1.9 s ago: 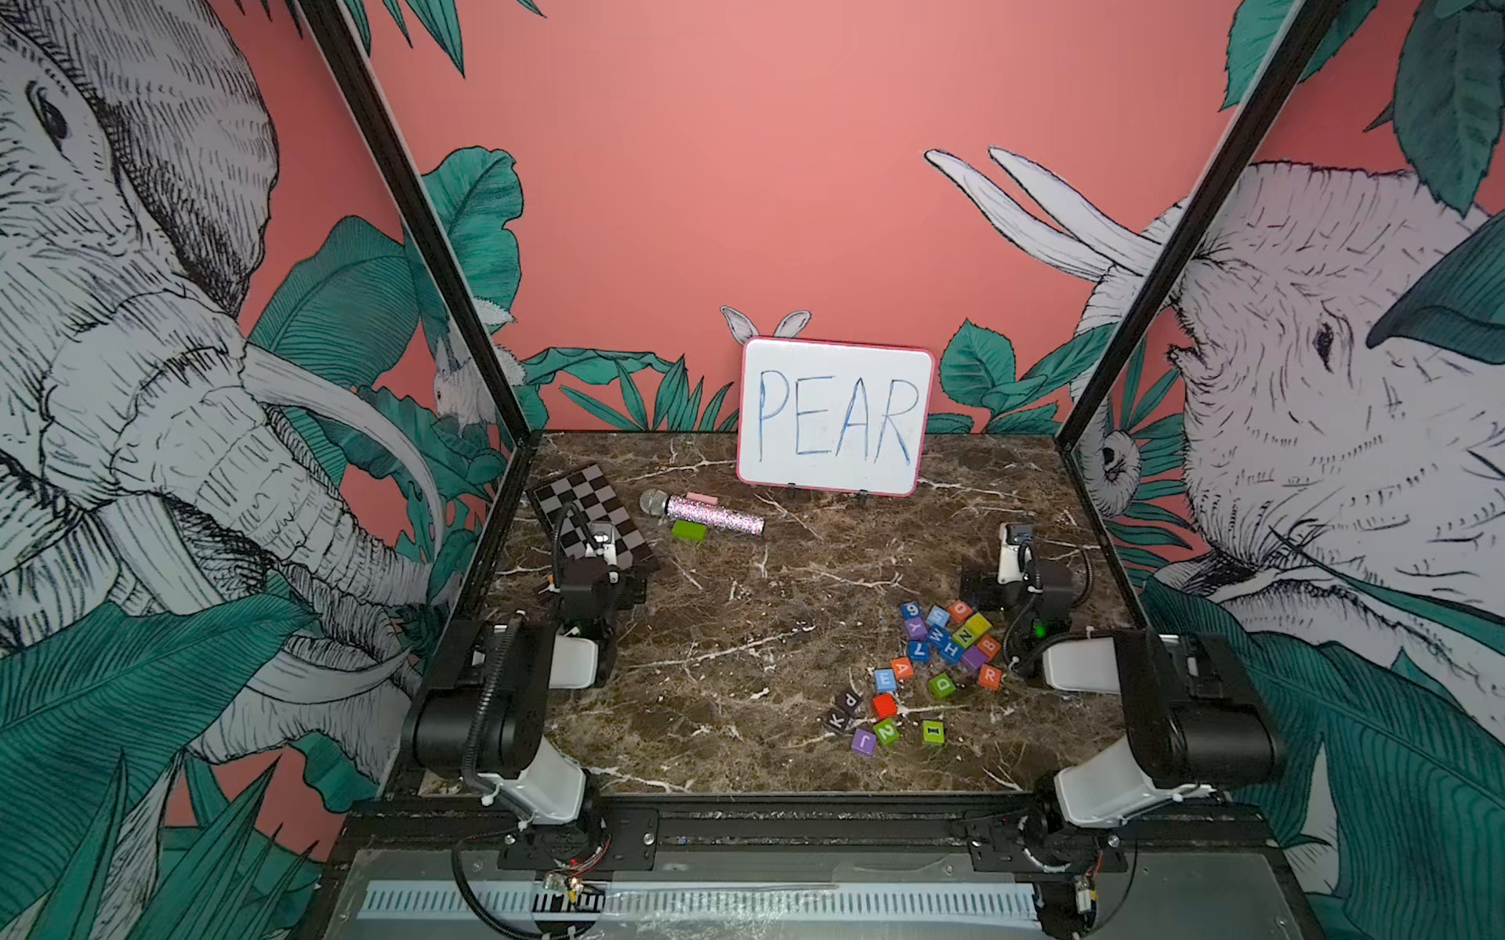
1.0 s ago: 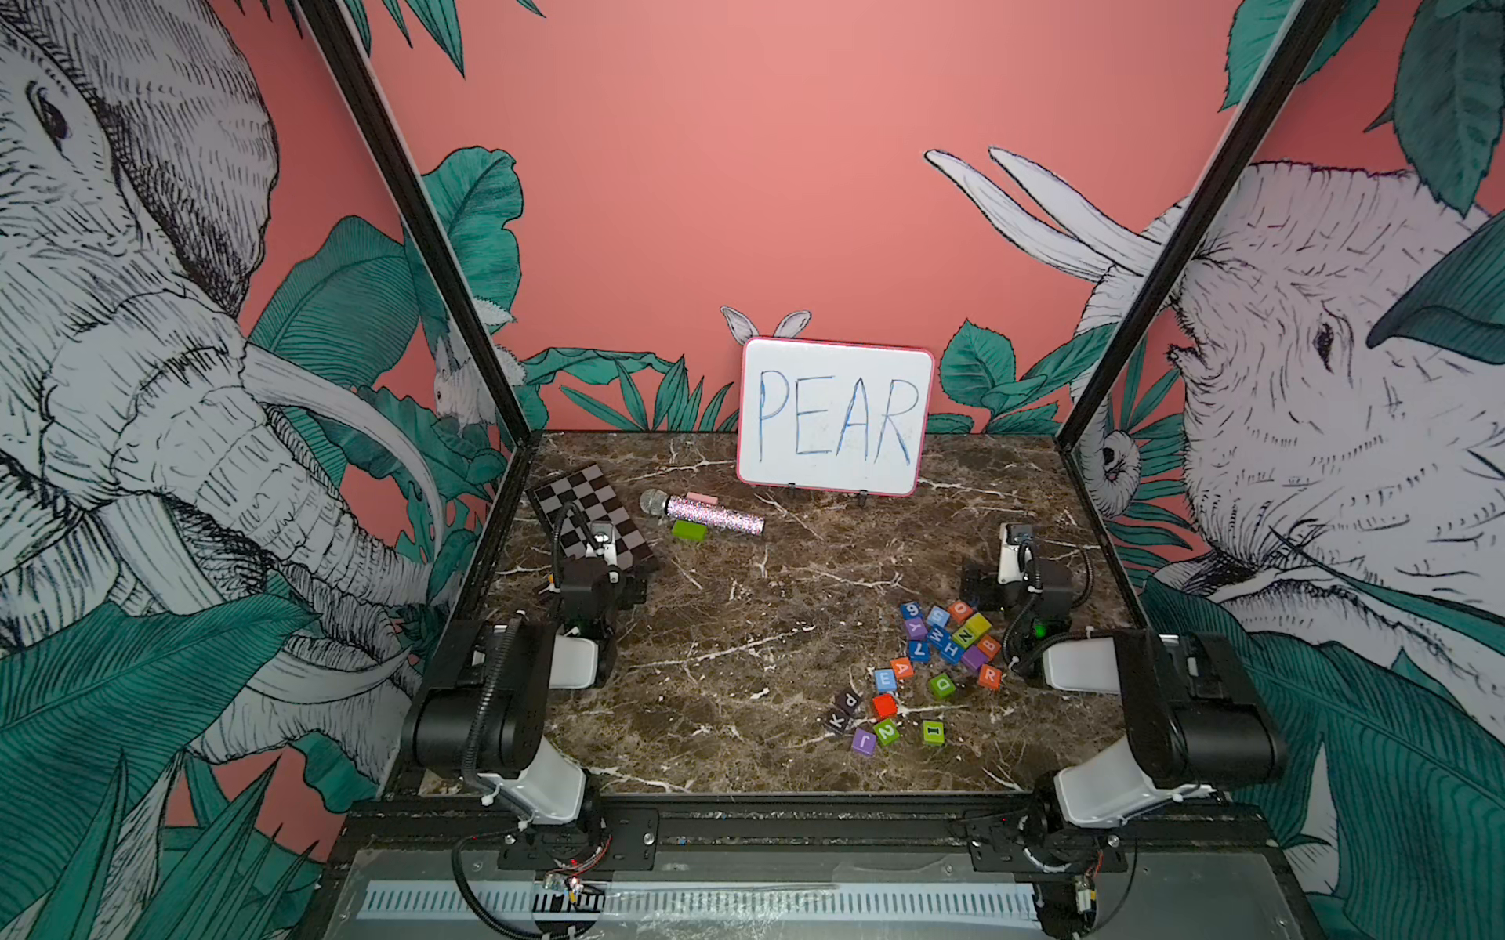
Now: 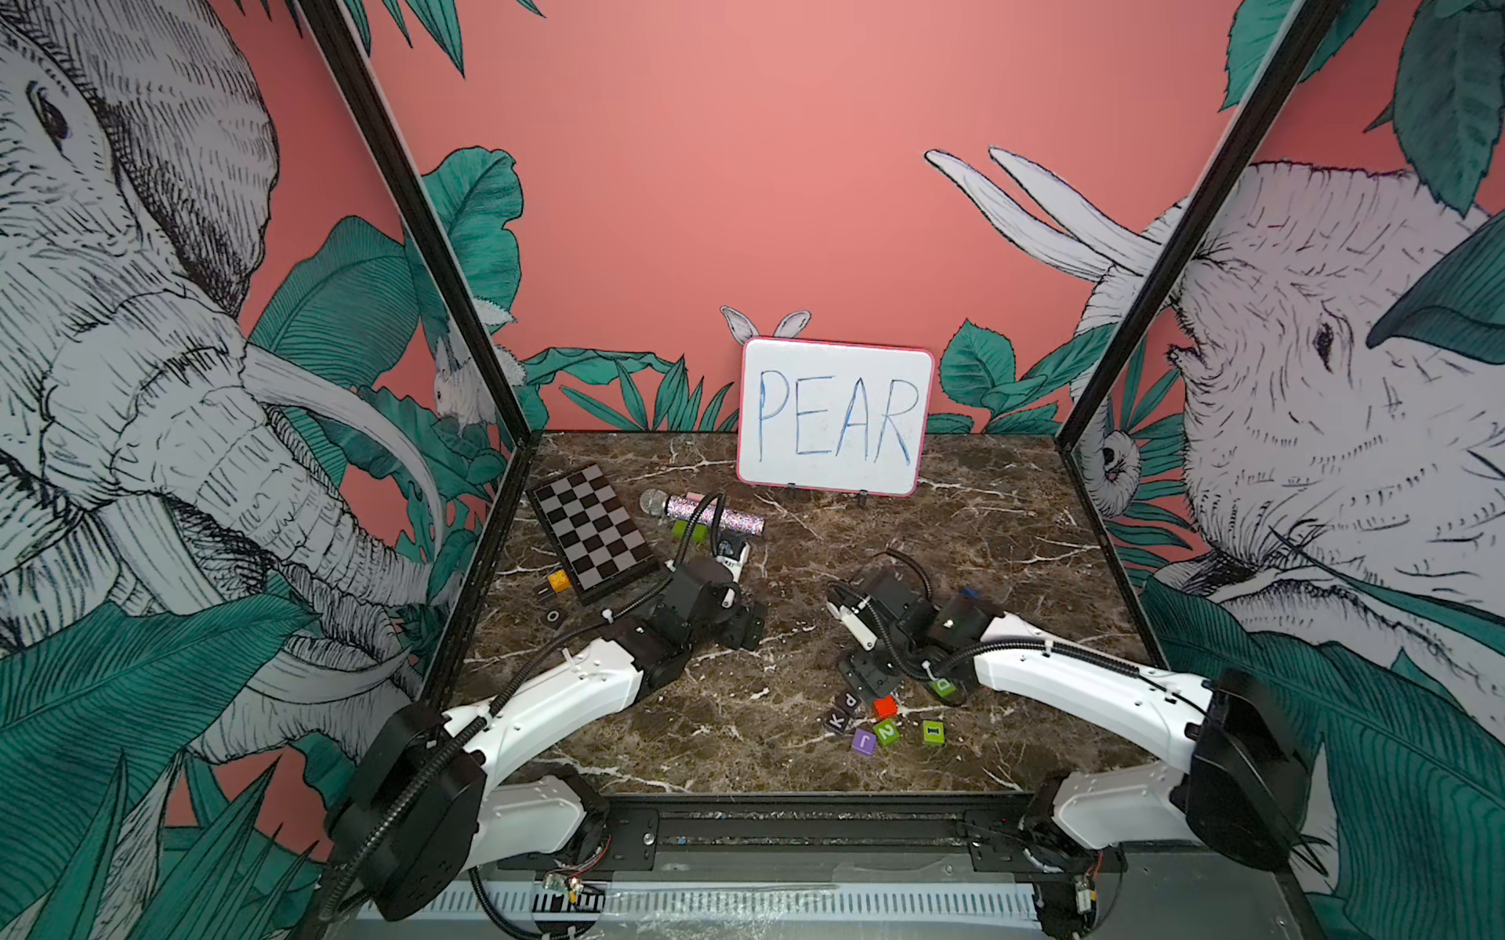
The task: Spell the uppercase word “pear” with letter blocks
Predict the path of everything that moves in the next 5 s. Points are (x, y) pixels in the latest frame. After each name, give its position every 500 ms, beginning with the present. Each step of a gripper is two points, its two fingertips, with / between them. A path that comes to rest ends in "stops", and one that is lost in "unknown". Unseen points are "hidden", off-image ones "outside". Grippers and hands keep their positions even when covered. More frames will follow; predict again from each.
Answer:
dark purple P block: (847, 700) (847, 700) (847, 700) (847, 700) hidden hidden hidden (802, 618) stops
robot's left gripper: (716, 587)/(766, 606) (727, 611)/(776, 628) (732, 619)/(781, 635) (732, 622)/(781, 638) (733, 626)/(783, 642) (736, 633)/(785, 649) (728, 634)/(777, 646) (731, 628)/(778, 637) (752, 609)/(795, 617) (781, 601)/(813, 605) (802, 615)/(822, 617)
robot's right gripper: (844, 676)/(881, 645) (844, 706)/(864, 685) (845, 712)/(860, 696) (847, 713)/(862, 696) (843, 688)/(852, 678) (828, 668)/(832, 663) (794, 631)/(798, 628) (796, 623)/(803, 618) (803, 602)/(820, 594) (830, 613)/(869, 598) (851, 599)/(893, 586)

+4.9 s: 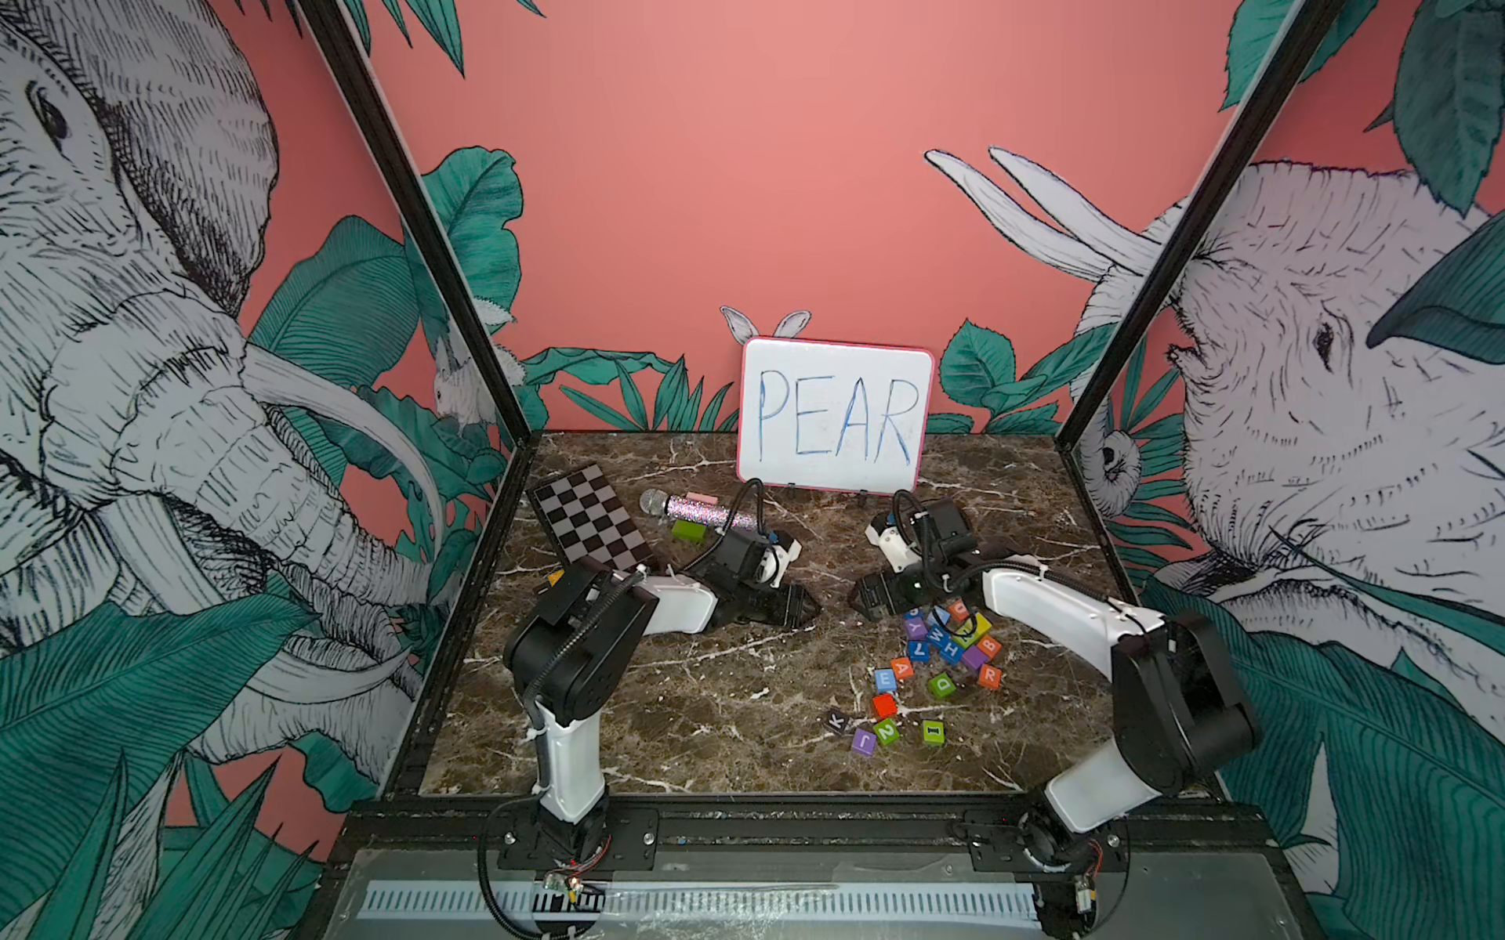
robot's left gripper: (800, 609)/(821, 612) (810, 630)/(828, 633) (822, 642)/(846, 652) (810, 609)/(839, 634) (822, 615)/(841, 632) (822, 621)/(835, 631) (819, 590)/(833, 597) (805, 540)/(820, 544) (795, 530)/(809, 532) stops

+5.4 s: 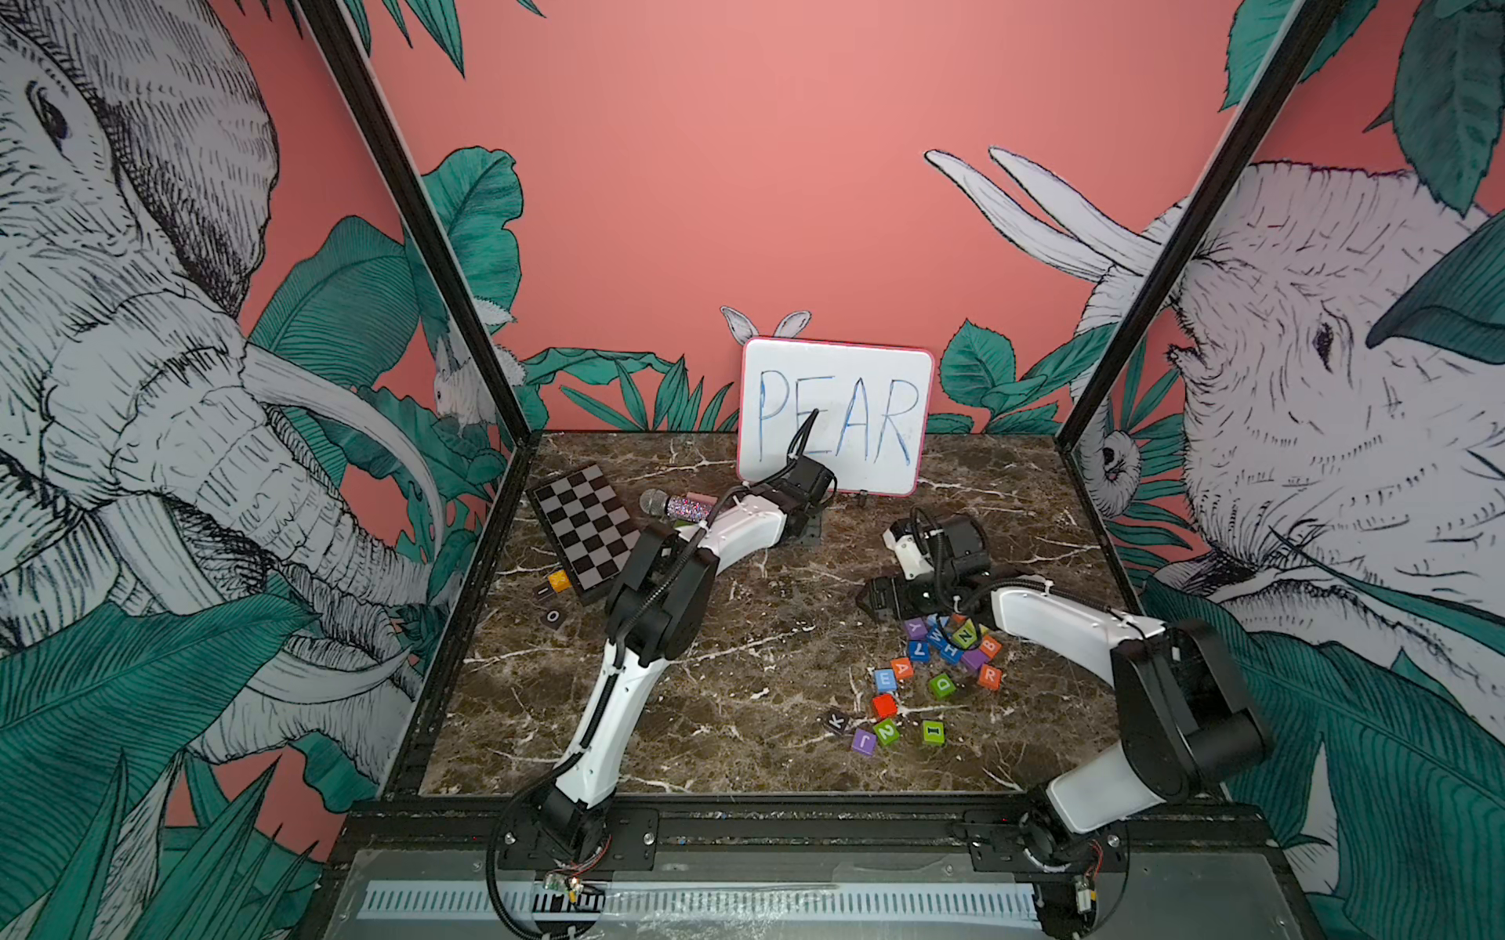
robot's left gripper: (788, 529)/(804, 529) (786, 531)/(805, 532) (780, 527)/(814, 529) (777, 570)/(830, 574) (765, 599)/(818, 602) stops
robot's right gripper: (857, 600)/(899, 594) (857, 601)/(898, 594) (863, 604)/(907, 600) (870, 664)/(907, 662) (871, 686)/(896, 687) stops

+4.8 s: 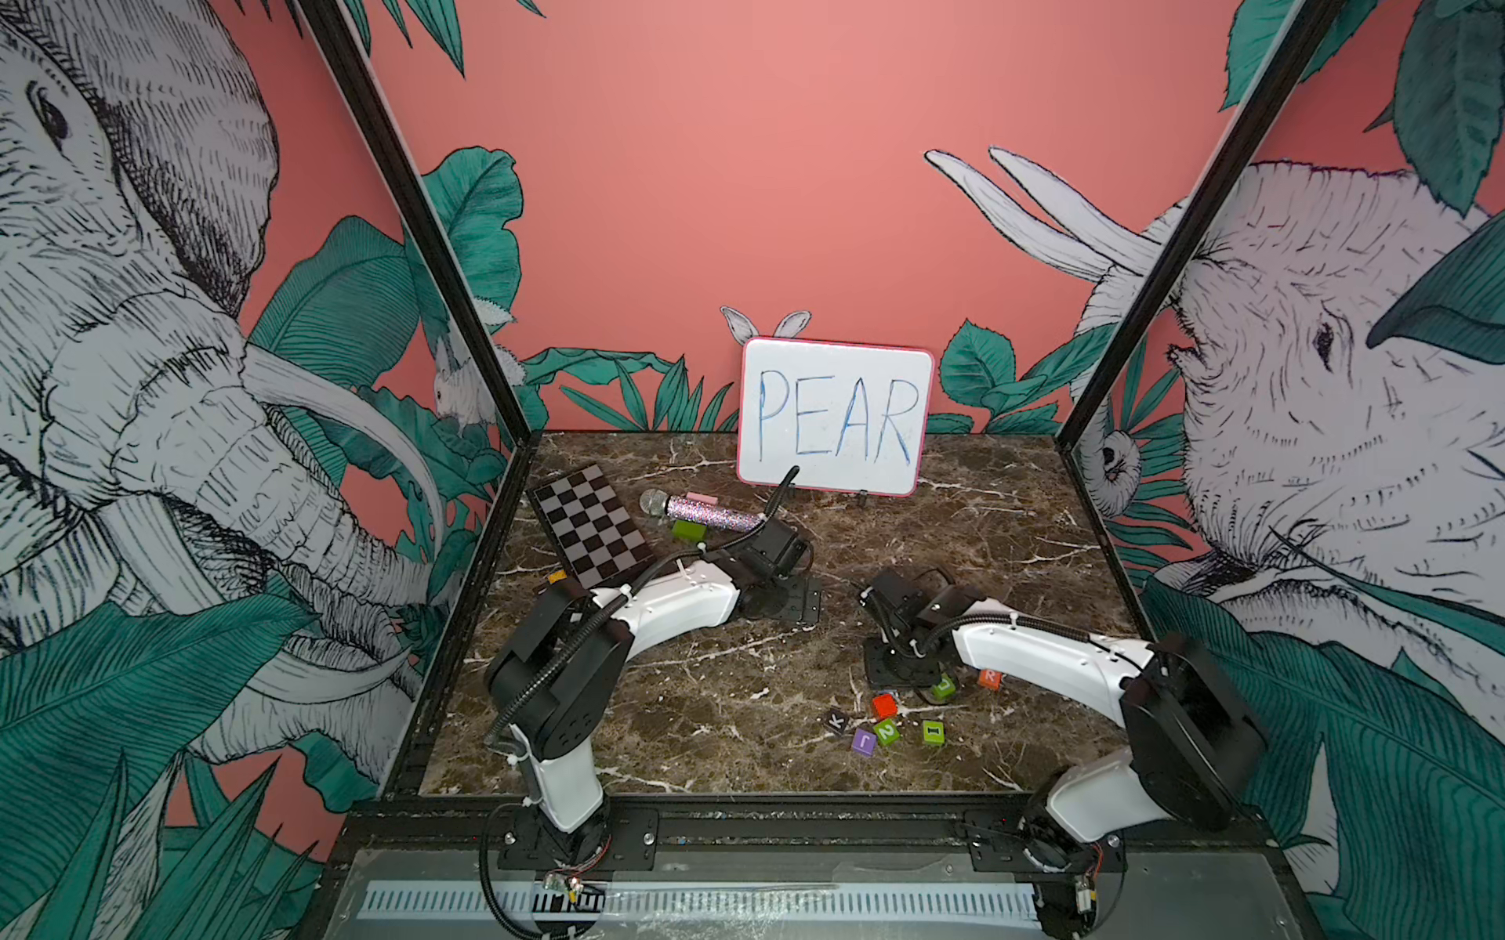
robot's left gripper: (762, 599)/(815, 602) (763, 600)/(816, 602) (763, 600)/(816, 602) (760, 599)/(813, 601) (741, 581)/(793, 578) (746, 531)/(794, 524) (746, 515)/(794, 508) (746, 515)/(794, 508) (746, 516)/(795, 509) (746, 526)/(794, 518) (745, 528)/(793, 521)
robot's right gripper: (869, 678)/(893, 680) (873, 684)/(898, 686) (872, 685)/(895, 686) (872, 679)/(888, 679) (839, 611)/(854, 612) (826, 550)/(840, 552) (818, 533)/(831, 535) stops

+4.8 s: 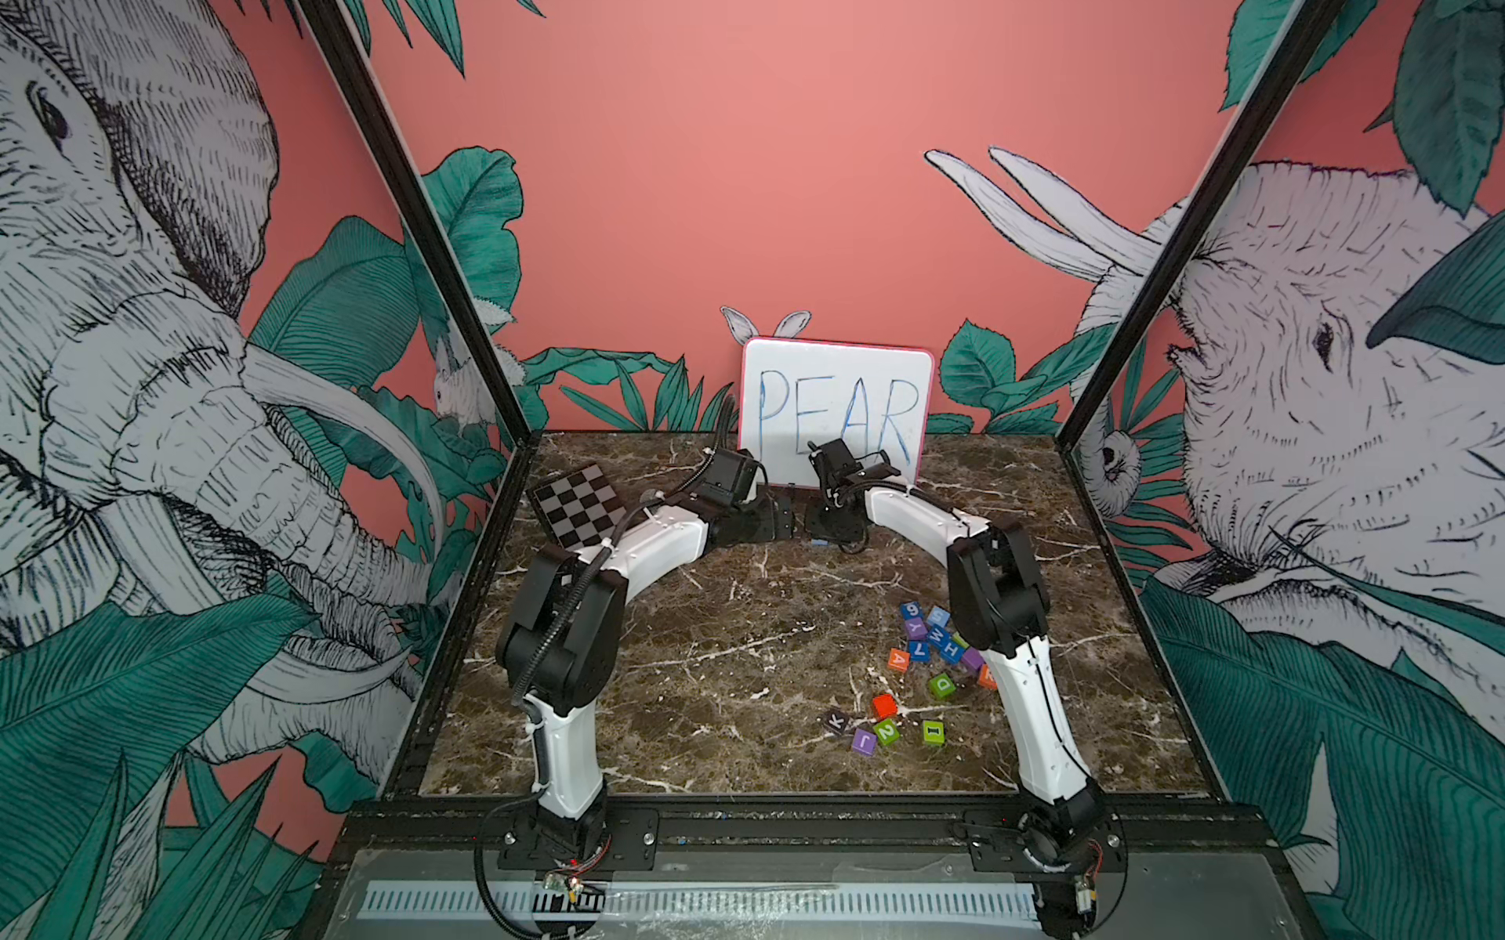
robot's left gripper: (745, 527)/(793, 520) (745, 529)/(792, 522) (744, 529)/(792, 521) (743, 527)/(791, 520) (738, 535)/(787, 528) (744, 556)/(794, 554) (755, 561)/(805, 560) (755, 560)/(804, 559) stops
robot's right gripper: (811, 532)/(825, 536) (808, 529)/(822, 533) (806, 529)/(821, 533) (804, 529)/(822, 534) (809, 528)/(833, 534) (812, 543)/(857, 548) (820, 554)/(869, 555) (816, 559)/(865, 558) (815, 563)/(864, 562) (815, 565)/(864, 564) (826, 561)/(877, 559)

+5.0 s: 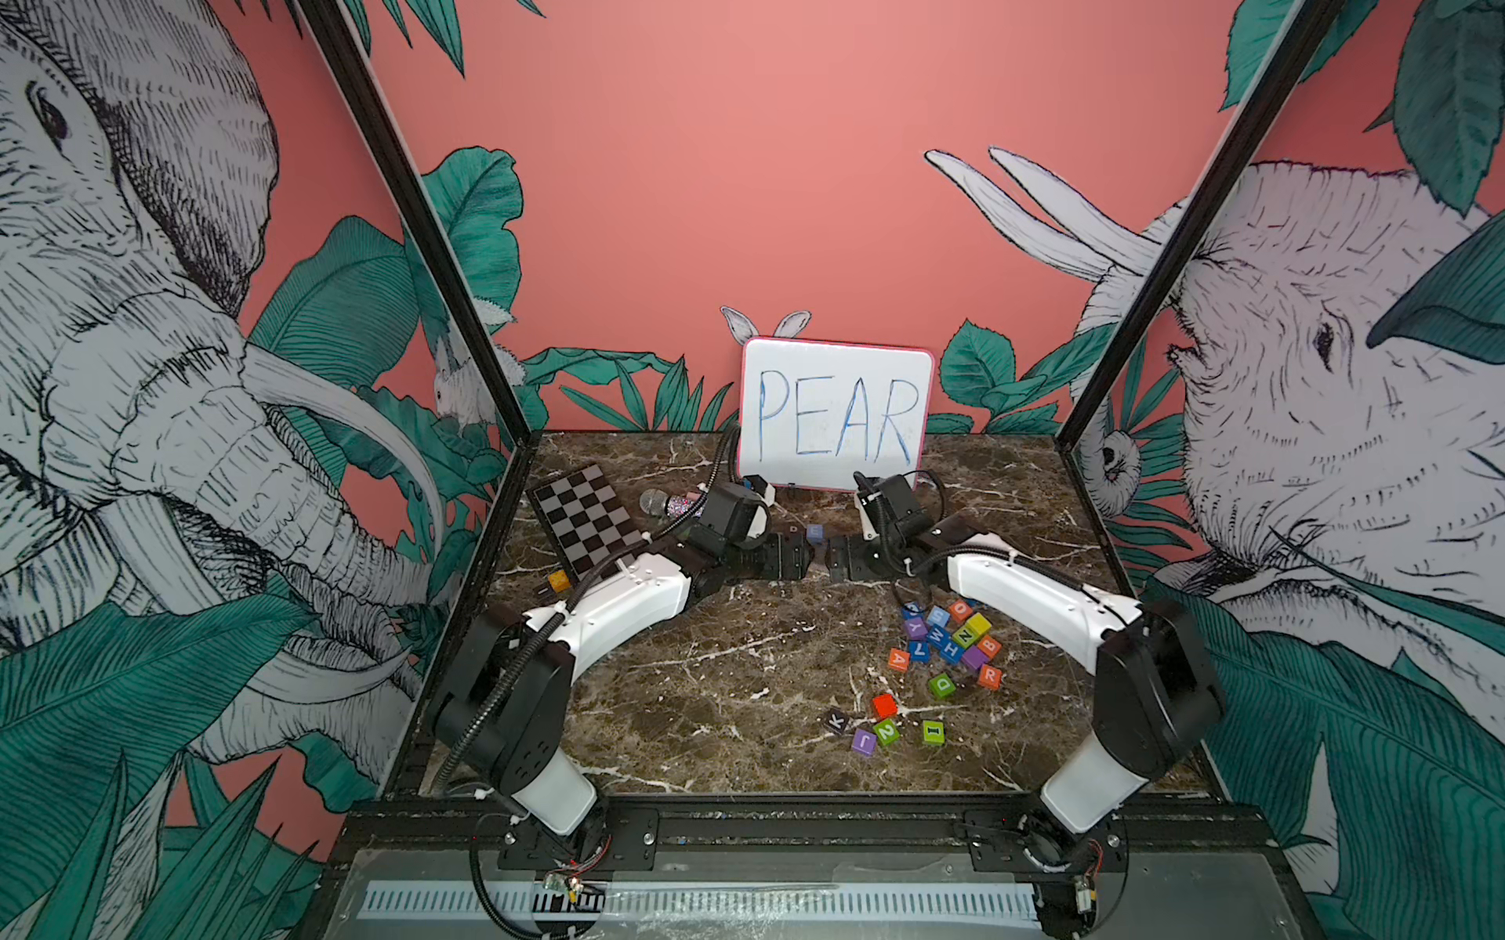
robot's left gripper: (765, 555)/(814, 553) (773, 588)/(818, 586) (786, 591)/(829, 591) (789, 594)/(831, 594) (789, 593)/(832, 593) (790, 592)/(833, 592) (789, 591)/(832, 590) (781, 575)/(822, 570) (784, 554)/(822, 546) (786, 539)/(823, 530) (783, 542)/(819, 533)
robot's right gripper: (826, 561)/(877, 559) (858, 606)/(902, 603) (886, 658)/(921, 660) (881, 662)/(914, 667) (878, 665)/(908, 669) (878, 658)/(898, 660) (868, 639)/(884, 638) (851, 568)/(864, 564) (846, 524)/(856, 516) (841, 528)/(847, 518) (842, 536)/(846, 525)

